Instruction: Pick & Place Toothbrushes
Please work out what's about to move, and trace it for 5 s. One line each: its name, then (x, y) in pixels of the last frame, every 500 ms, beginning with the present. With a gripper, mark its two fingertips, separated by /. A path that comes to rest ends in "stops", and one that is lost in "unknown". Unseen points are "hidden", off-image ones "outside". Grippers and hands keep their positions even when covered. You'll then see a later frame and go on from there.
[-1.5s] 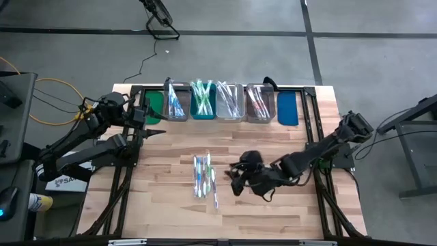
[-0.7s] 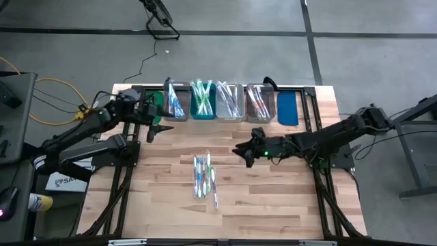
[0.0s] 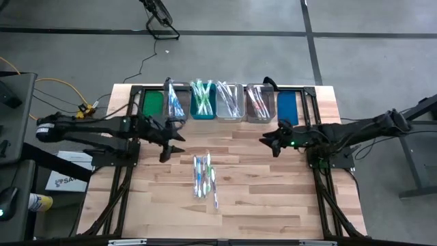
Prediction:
wrapped purple toothbrush: (195, 176) (195, 176) (195, 176) (195, 176) (191, 176) (187, 176) (183, 174) (184, 163) (211, 131) (228, 117) (245, 104)
robot's left gripper: (185, 140)/(184, 150) (188, 149)/(192, 156) (188, 151)/(195, 157) (189, 153)/(196, 159) (187, 154)/(194, 160) (186, 158)/(191, 162) (188, 160)/(189, 161) (198, 158)/(198, 158) (226, 131)/(226, 131) (242, 106)/(242, 106) (248, 102)/(248, 102)
robot's right gripper: (259, 140)/(262, 136) (267, 139)/(269, 134) (269, 143)/(271, 138) (270, 145)/(271, 139) (270, 145)/(271, 139) (270, 145)/(272, 140) (270, 145)/(272, 140) (270, 142)/(273, 137) (267, 142)/(270, 138) (264, 139)/(267, 135) (258, 128)/(261, 123)

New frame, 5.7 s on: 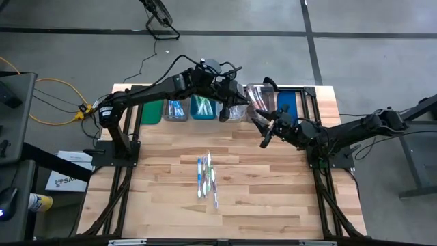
wrapped purple toothbrush: (250, 103) (249, 103) (249, 103) (249, 105) (250, 107) (249, 103) (238, 99) (230, 100) stops
robot's left gripper: (249, 102)/(249, 102) (249, 103)/(249, 103) (249, 105)/(249, 105) (249, 104)/(249, 104) (240, 90)/(240, 95) (213, 76)/(212, 82) (202, 78)/(202, 83) (193, 92)/(192, 97) (190, 104)/(190, 108) stops
robot's right gripper: (251, 118)/(255, 111) (243, 110)/(248, 104) (241, 109)/(245, 104) (242, 108)/(243, 107) (248, 108)/(248, 107) (249, 99)/(249, 98) (236, 87)/(237, 86) (231, 85)/(231, 85) (231, 90)/(233, 90) (230, 94)/(236, 94) (246, 89)/(251, 88)

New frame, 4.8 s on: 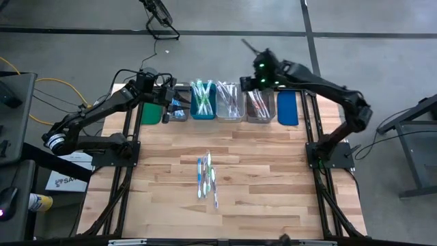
wrapped purple toothbrush: (214, 188) (214, 188) (214, 188) (214, 188) (214, 188) (214, 188) (214, 188) (214, 188) (215, 188) (218, 186) (220, 176)
robot's left gripper: (190, 104)/(190, 108) (189, 98)/(189, 102) (185, 98)/(185, 102) (179, 107)/(178, 112) (173, 113)/(172, 118) stops
robot's right gripper: (241, 87)/(246, 87) (240, 111)/(245, 108) (239, 142)/(245, 140) (228, 158)/(234, 157) (218, 166)/(223, 165) (215, 175)/(220, 173) (213, 178)/(218, 176) (212, 177)/(217, 176) (213, 178)/(217, 177) (215, 178)/(215, 178) (219, 169)/(219, 169)

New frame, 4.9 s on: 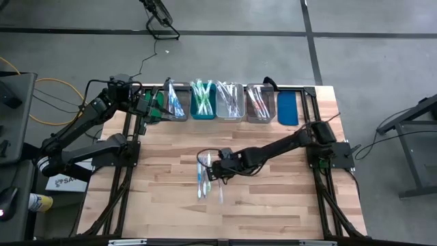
wrapped purple toothbrush: (220, 183) (221, 146) (224, 107) (225, 91) (229, 95) (229, 97) stops
robot's left gripper: (172, 115)/(171, 120) (172, 115)/(171, 120) (173, 112)/(172, 117) (173, 112)/(172, 117) (173, 111)/(172, 116) (173, 111)/(172, 116) (173, 112)/(172, 117) (171, 117)/(170, 122) (171, 117)/(170, 122) (176, 125)/(175, 129) (188, 147)/(184, 150)
robot's right gripper: (218, 173)/(218, 173) (220, 137)/(220, 137) (220, 98)/(220, 98) (224, 82)/(224, 82) (229, 87)/(229, 87) (230, 92)/(230, 92) (227, 92)/(232, 92) (225, 108)/(231, 108) (228, 140)/(235, 139) (244, 148)/(251, 145) (255, 145)/(262, 144)

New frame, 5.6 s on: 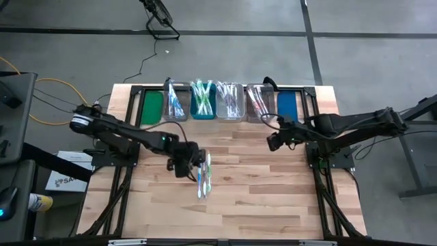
wrapped blue toothbrush: (199, 178) (199, 178) (200, 177) (196, 156) (187, 122) (180, 95) (178, 95) (176, 95) (175, 97) stops
robot's left gripper: (199, 166)/(192, 168) (202, 173)/(195, 174) (197, 175)/(195, 175) (193, 172)/(193, 173) (187, 144)/(187, 144) (173, 97)/(173, 97) (179, 93)/(179, 93) (177, 96)/(177, 96) (173, 99)/(173, 99) (171, 102)/(174, 102) (170, 100)/(178, 102)
robot's right gripper: (267, 140)/(273, 137) (270, 140)/(276, 137) (271, 140)/(276, 137) (270, 140)/(276, 137) (270, 132)/(276, 129) (272, 124)/(278, 122) (275, 116)/(282, 115) (276, 114)/(283, 113) (276, 114)/(283, 114) stops

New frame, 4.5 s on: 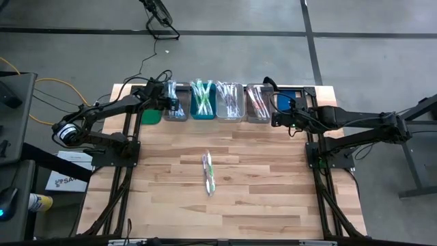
robot's left gripper: (171, 102)/(174, 102) (170, 100)/(178, 102) (172, 97)/(179, 99) (170, 89)/(176, 93) (175, 86)/(179, 94) (189, 104)/(189, 115) (188, 120)/(184, 131) (191, 139)/(185, 148) (197, 156)/(190, 162) (204, 161)/(195, 165) (206, 159)/(197, 161)
robot's right gripper: (276, 114)/(283, 114) (275, 117)/(282, 117) (274, 122)/(281, 121) (277, 128)/(283, 126) (277, 131)/(282, 129) (257, 136)/(261, 135) (220, 152)/(223, 152) (220, 146)/(222, 146) (241, 130)/(243, 130) (244, 134)/(247, 133) (252, 136)/(254, 135)

